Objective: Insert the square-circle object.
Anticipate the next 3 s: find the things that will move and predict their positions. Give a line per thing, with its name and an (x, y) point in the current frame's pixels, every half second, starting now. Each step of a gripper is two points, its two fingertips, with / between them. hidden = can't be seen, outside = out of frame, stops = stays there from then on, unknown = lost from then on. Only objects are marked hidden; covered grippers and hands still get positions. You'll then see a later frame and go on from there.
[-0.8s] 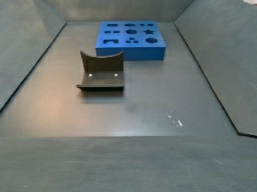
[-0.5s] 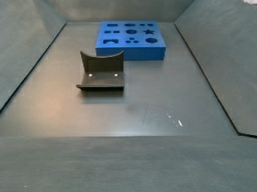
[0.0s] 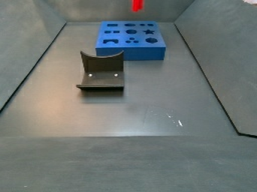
red square-circle peg: (138, 2) (140, 3) (143, 5) (145, 7) (149, 8) (148, 11) (149, 17)
robot gripper: outside outside outside (147, 4)/(145, 3) (150, 6)/(149, 4) (149, 10)/(148, 8) (151, 16)/(149, 14)

